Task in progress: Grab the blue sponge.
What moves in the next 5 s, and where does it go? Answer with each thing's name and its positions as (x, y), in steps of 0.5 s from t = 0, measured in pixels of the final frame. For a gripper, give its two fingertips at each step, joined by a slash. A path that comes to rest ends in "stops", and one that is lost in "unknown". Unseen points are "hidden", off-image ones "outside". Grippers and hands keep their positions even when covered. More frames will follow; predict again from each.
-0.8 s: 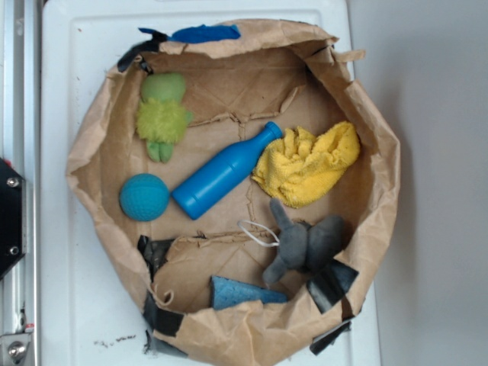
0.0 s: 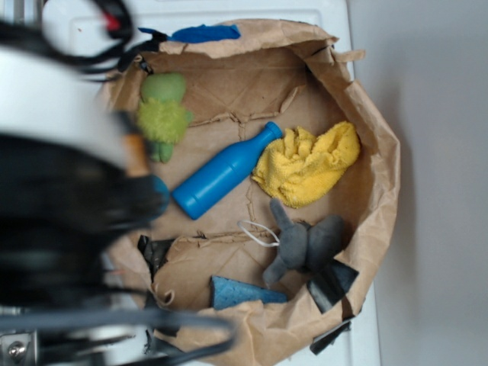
robot's right gripper: (105, 146)/(126, 267) (244, 145)/(253, 238) (247, 157)/(249, 245) (248, 156)/(250, 243) (231, 162)/(234, 235) (237, 200)/(241, 271) (242, 213)/(248, 284) (245, 226)/(249, 297) (243, 222)/(244, 293) (224, 217)/(222, 286) (232, 241)/(235, 310)

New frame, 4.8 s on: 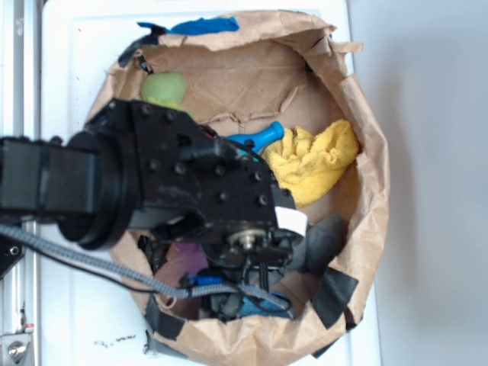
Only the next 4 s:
blue sponge: (247, 300) hidden hidden hidden (249, 293) (239, 285) hidden hidden hidden
gray plush bunny: (307, 243) (304, 245) (301, 246) (300, 247) (305, 244) (308, 241) (306, 236) (304, 230) (303, 227)
yellow cloth: (307, 163) (302, 165) (297, 168) (295, 169) (303, 165) (307, 163) (307, 160) (307, 157) (307, 156)
robot's right gripper: (227, 230)/(228, 300) (235, 252)/(240, 322) (248, 275)/(251, 346) (258, 280)/(261, 349) (257, 281)/(262, 331) (256, 252)/(258, 297) (248, 173)/(251, 217) (233, 133)/(238, 182) (216, 120)/(223, 175)

